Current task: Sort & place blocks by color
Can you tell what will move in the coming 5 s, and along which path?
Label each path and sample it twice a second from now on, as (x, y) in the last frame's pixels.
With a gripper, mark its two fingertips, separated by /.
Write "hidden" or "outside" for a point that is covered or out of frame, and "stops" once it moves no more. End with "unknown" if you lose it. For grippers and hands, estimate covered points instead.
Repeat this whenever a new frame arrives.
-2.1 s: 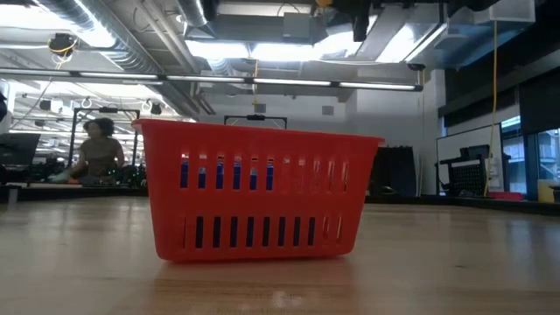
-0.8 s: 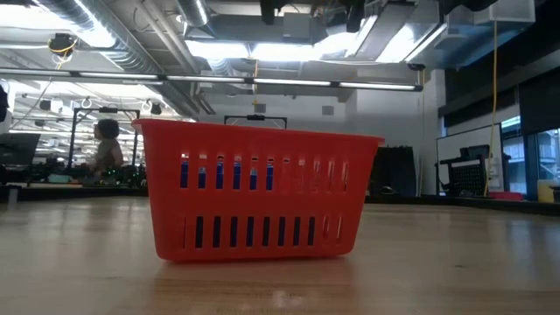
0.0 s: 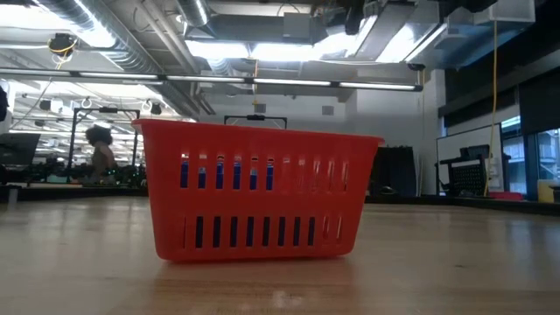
robot's left gripper: outside outside outside outside outside outside outside outside (53, 32)/(47, 6) outside outside
robot's right gripper: outside outside outside outside outside outside outside outside outside outside/(362, 2) outside/(363, 5)

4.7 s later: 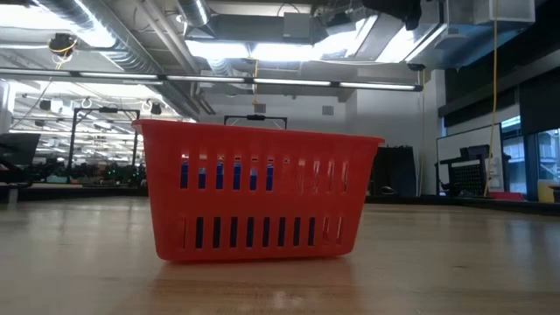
robot's left gripper: outside outside outside outside outside outside outside (146, 13)/(146, 13) (146, 28)/(146, 28) (151, 55)/(151, 55) (151, 61)/(151, 59)
robot's right gripper: outside/(362, 4) outside/(363, 5) outside/(363, 5) outside/(363, 5) outside/(362, 1) outside outside outside outside/(362, 1) outside/(363, 3) outside

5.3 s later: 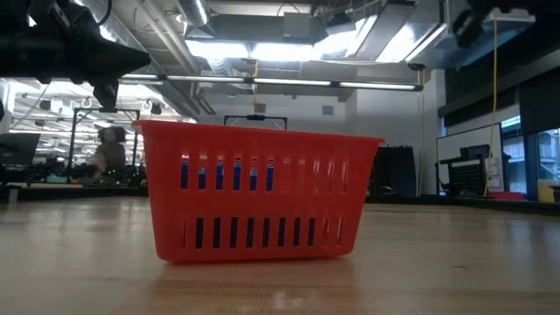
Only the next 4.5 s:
robot's right gripper: outside (453, 8)/(453, 8) (441, 42)/(441, 42) (443, 82)/(443, 82) (441, 84)/(439, 86) stops

